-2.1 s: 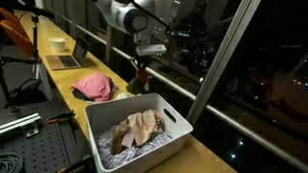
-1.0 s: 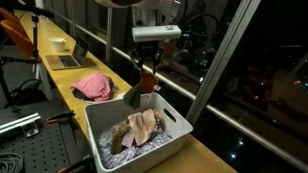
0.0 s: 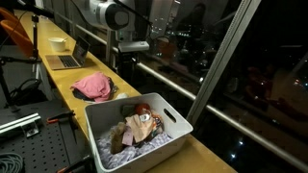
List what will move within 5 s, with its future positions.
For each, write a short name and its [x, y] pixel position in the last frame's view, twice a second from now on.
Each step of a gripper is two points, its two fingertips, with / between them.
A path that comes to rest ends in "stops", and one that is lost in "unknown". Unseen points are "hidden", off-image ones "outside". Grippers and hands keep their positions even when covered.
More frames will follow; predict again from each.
small white sock: [121, 99] [121, 99] [121, 99] [121, 99] [122, 98] [126, 93] [134, 93] [139, 102] [142, 119] [144, 130] [144, 130]
gripper: [133, 70]/[119, 73] [132, 85]/[120, 87] [126, 91]/[113, 93] [126, 100]/[114, 102] [124, 98]/[118, 99] [125, 88]/[124, 89] [140, 82]/[139, 83] [146, 91]/[136, 92] [143, 74]/[124, 78] [125, 61]/[108, 64] [114, 65]/[99, 66]

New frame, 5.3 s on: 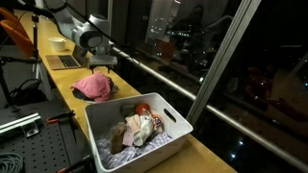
pink garment: [93, 87] [97, 89] [102, 90] [109, 93] [114, 96] [120, 89] [133, 74] [148, 64] [154, 66] [138, 63] [131, 85]
dark navy garment: [93, 91] [98, 92] [103, 93] [111, 96] [116, 98] [120, 96] [129, 90] [140, 86] [144, 113] [137, 104] [130, 116]
gripper: [108, 73]/[94, 73] [101, 81]/[87, 81] [110, 91]/[97, 90] [118, 94]/[111, 93] [117, 96]/[116, 96] [118, 82]/[118, 82] [135, 62]/[135, 62] [158, 44]/[158, 44] [170, 40]/[170, 40] [148, 43]/[148, 44] [144, 61]/[141, 61]

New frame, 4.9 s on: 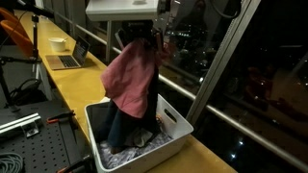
pink garment: [132, 77] [130, 108] [130, 118] [130, 118] [130, 118] [131, 119] [132, 118] stops
dark navy garment: [132, 111] [126, 129] [124, 136] [124, 136] [124, 136] [124, 135] [126, 134] stops
gripper: [144, 59]/[143, 59] [143, 52]/[130, 53] [133, 42]/[113, 47] [127, 55]/[110, 59] [127, 85]/[112, 87] [133, 99]/[119, 101] [135, 98]/[122, 99] [136, 97]/[122, 98] [129, 98]/[116, 98] [127, 100]/[117, 101] [125, 97]/[123, 97]

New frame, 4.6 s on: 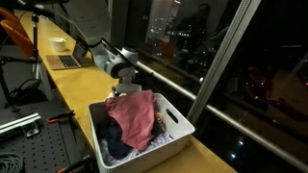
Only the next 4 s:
pink garment: [133, 117] [133, 117] [133, 117] [133, 116] [134, 127] [135, 138] [133, 139] stops
dark navy garment: [127, 134] [127, 134] [127, 134] [127, 135] [127, 137] [128, 140] stops
white towel: [118, 101] [121, 99] [128, 88] [139, 78] [140, 91] [141, 103] [143, 111] [140, 132] [140, 132]
gripper: [126, 100]/[118, 100] [125, 95]/[123, 95] [134, 75]/[132, 75] [150, 57]/[148, 58] [161, 58]/[157, 58] [145, 74]/[142, 75] [147, 83]/[143, 83] [148, 88]/[133, 88] [151, 95]/[132, 94]

